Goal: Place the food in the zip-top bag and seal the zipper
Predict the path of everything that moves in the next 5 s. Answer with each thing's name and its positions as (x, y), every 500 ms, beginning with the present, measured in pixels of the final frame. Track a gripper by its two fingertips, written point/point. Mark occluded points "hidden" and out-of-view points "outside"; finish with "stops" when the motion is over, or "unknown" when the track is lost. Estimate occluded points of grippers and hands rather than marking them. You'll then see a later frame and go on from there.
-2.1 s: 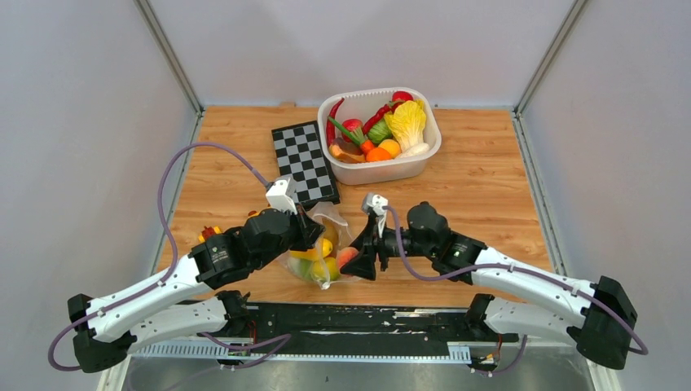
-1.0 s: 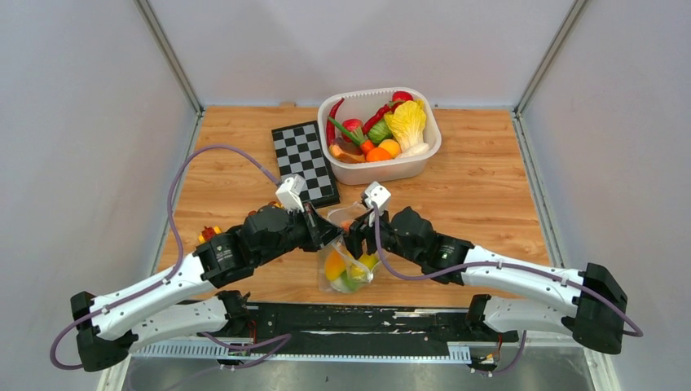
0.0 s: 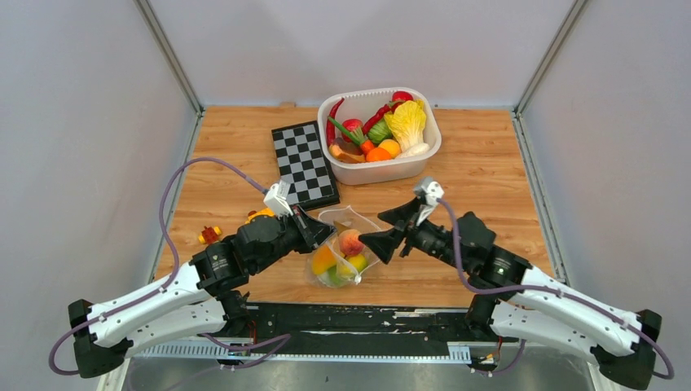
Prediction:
pink-orange peach: (350, 242) (350, 241) (350, 240) (354, 232) (359, 230) (361, 231) (361, 231) (357, 231) (356, 233) (356, 235) (354, 247)
robot's left gripper: (335, 226)/(335, 226) (335, 226)/(335, 226) (333, 225)/(333, 225) (322, 226)/(341, 227) (322, 229)/(345, 243) (336, 255)/(355, 279) (349, 265)/(373, 291) (357, 265)/(383, 290) (355, 268)/(371, 282) (357, 268)/(359, 269) (336, 257)/(338, 259)
robot's right gripper: (359, 235)/(377, 215) (376, 248)/(394, 243) (375, 243)/(376, 243) (368, 233)/(369, 233) (372, 234)/(372, 234) (378, 232)/(379, 232) (378, 232)/(379, 232) (370, 233)/(371, 233) (366, 233)/(367, 232) (367, 232)/(369, 231) (375, 224)/(390, 213)

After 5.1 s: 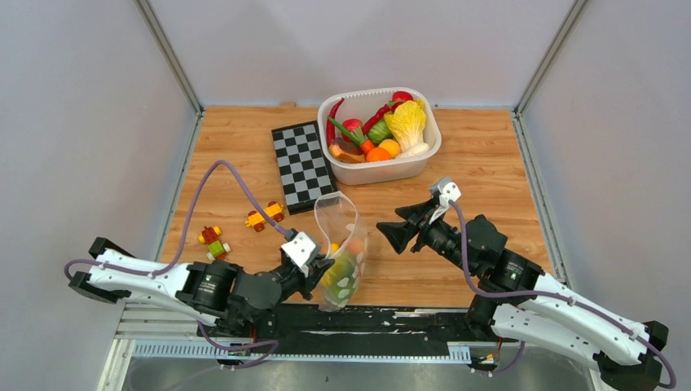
clear zip-top bag with food: (340, 252) (333, 267) (335, 277) (333, 285) (330, 291) (327, 290) (328, 278) (336, 266) (339, 267) (339, 271) (343, 273)
pink-orange peach: (354, 248) (350, 264) (352, 281) (351, 291) (348, 302) (345, 302) (348, 282) (354, 270) (350, 282) (356, 281) (360, 282)
robot's left gripper: (332, 257)/(334, 259) (326, 261)/(327, 263) (324, 275)/(325, 277) (319, 281)/(319, 284) (312, 284)/(312, 287) (307, 283)/(306, 286) (301, 272)/(301, 275) (296, 250)/(296, 253) (310, 251)/(311, 254) (322, 255)/(323, 258) (323, 258)/(323, 260)
robot's right gripper: (377, 224)/(394, 210) (372, 239)/(389, 212) (374, 251)/(382, 221) (372, 265)/(374, 235) (375, 273)/(373, 240) (373, 273)/(371, 254) (377, 244)/(377, 242) (393, 232)/(393, 231) (391, 250)/(398, 221) (349, 276)/(344, 238) (337, 270)/(334, 229)

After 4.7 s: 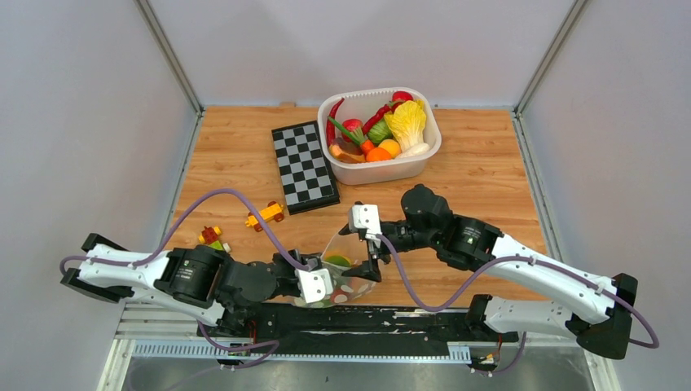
robot's left gripper: (322, 256)/(323, 259) (324, 259)/(325, 261) (324, 259)/(325, 262) (323, 256)/(323, 261) (302, 233)/(316, 267) (309, 226)/(326, 258) (327, 235)/(336, 267) (337, 241)/(341, 256) (340, 249)/(340, 249) stops
robot's right gripper: (342, 273)/(339, 234) (336, 272)/(331, 230) (331, 271)/(326, 246) (330, 260)/(329, 255) (344, 243)/(345, 241) (346, 245)/(347, 244) (349, 246)/(349, 245) (348, 250)/(348, 249) (350, 249)/(350, 248) (342, 252)/(343, 235) (334, 249)/(334, 239)

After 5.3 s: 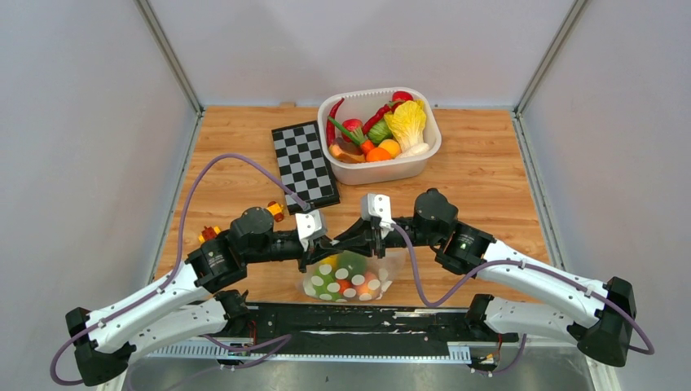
clear zip-top bag with food: (349, 273) (347, 272) (342, 269) (336, 264) (335, 263) (334, 262) (330, 258) (323, 254) (315, 245) stops
pink-orange peach: (367, 285) (366, 282) (362, 280) (353, 278) (351, 278) (349, 278) (343, 276) (336, 270) (328, 264) (318, 262) (320, 261)
robot's left gripper: (343, 249)/(343, 249) (339, 247)/(339, 247) (336, 244)/(336, 244) (330, 239)/(330, 239) (327, 235)/(327, 235) (324, 233)/(324, 233) (317, 229)/(317, 229) (307, 221)/(307, 221) (286, 213)/(286, 213) (274, 211)/(274, 211) (288, 214)/(288, 214)
robot's right gripper: (333, 245)/(333, 240) (336, 243)/(336, 239) (340, 242)/(340, 238) (346, 243)/(346, 239) (356, 242)/(357, 238) (362, 243)/(363, 239) (365, 246)/(366, 242) (368, 245)/(369, 241) (369, 243)/(370, 239) (369, 244)/(370, 241) (368, 249)/(369, 245)

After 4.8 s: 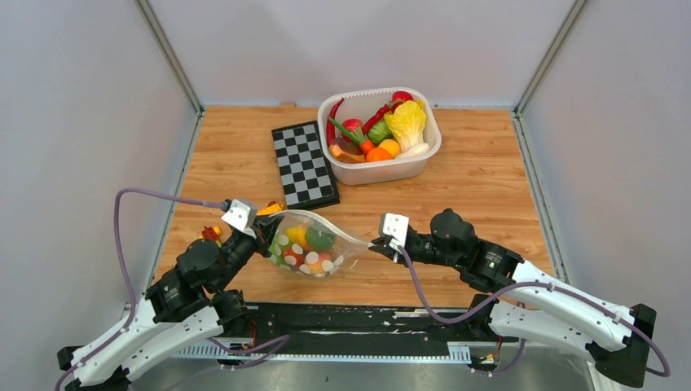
clear zip-top bag with food: (312, 244) (310, 242) (315, 246) (325, 256) (327, 260) (341, 243) (351, 225) (346, 237) (348, 265) stops
pink-orange peach: (320, 264) (321, 258) (327, 260) (337, 270) (337, 276) (356, 256) (369, 236) (365, 246) (366, 268) stops
robot's left gripper: (283, 213)/(283, 213) (288, 215)/(288, 215) (303, 223)/(303, 223) (316, 234)/(316, 234) (317, 234)/(317, 234) (299, 213)/(320, 240) (285, 207)/(311, 231) (274, 203)/(302, 224) (280, 208)/(308, 225) (291, 243)/(318, 252) (294, 256)/(319, 264)
robot's right gripper: (370, 247)/(370, 243) (367, 250)/(369, 243) (360, 247)/(364, 233) (352, 251)/(356, 234) (351, 248)/(352, 246) (357, 230)/(358, 229) (372, 192)/(373, 191) (359, 234)/(361, 229) (359, 259)/(365, 229) (372, 252)/(397, 245) (374, 261)/(398, 255)

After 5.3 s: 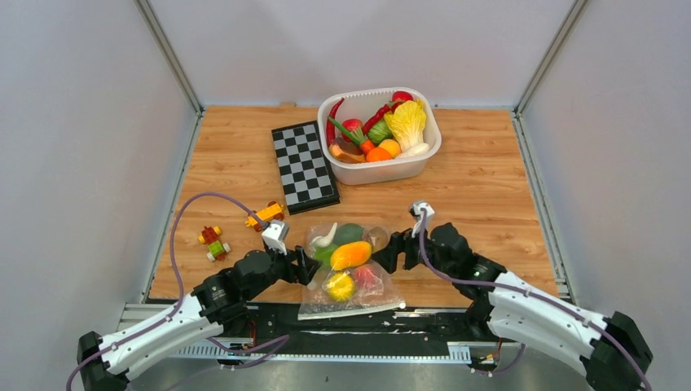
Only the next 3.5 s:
clear zip-top bag with food: (349, 271) (351, 270) (356, 264) (357, 256) stops
pink-orange peach: (365, 275) (366, 274) (369, 267) (368, 257) stops
robot's left gripper: (299, 253)/(321, 261) (304, 256)/(327, 264) (318, 248)/(340, 257) (302, 231)/(328, 238) (274, 211)/(305, 217) (248, 190)/(282, 192) (235, 200)/(267, 195) (227, 203)/(259, 193)
robot's right gripper: (372, 254)/(392, 244) (376, 246)/(398, 246) (363, 233)/(382, 235) (384, 210)/(408, 212) (427, 175)/(461, 177) (426, 173)/(463, 166) (445, 175)/(480, 181) (450, 173)/(485, 179)

